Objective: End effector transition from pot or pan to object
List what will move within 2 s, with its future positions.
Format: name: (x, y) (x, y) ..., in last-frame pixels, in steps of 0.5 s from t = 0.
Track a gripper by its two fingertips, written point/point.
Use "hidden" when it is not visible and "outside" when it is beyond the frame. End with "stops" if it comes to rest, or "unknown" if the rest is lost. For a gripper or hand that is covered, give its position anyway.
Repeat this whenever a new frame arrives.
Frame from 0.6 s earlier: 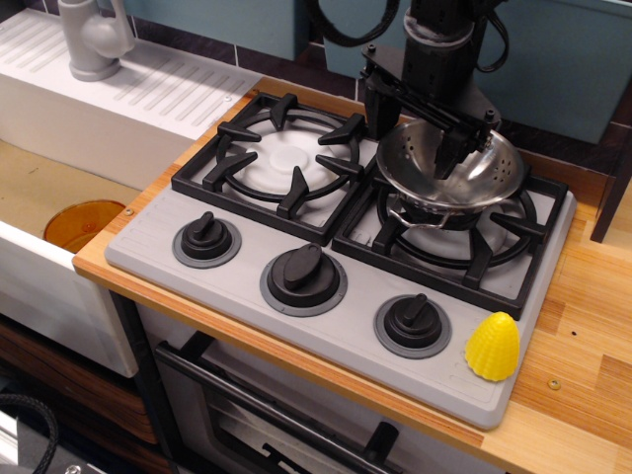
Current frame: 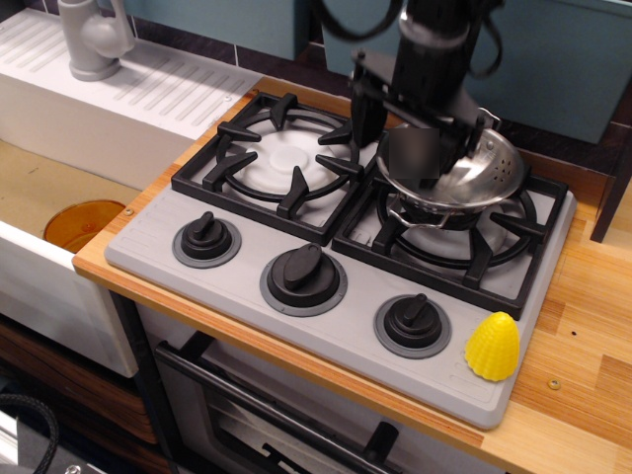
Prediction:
black robot gripper: (363, 145)/(429, 185) (390, 110)/(464, 162) (394, 192)/(481, 249) (430, 280)/(520, 339) (455, 347)/(541, 406)

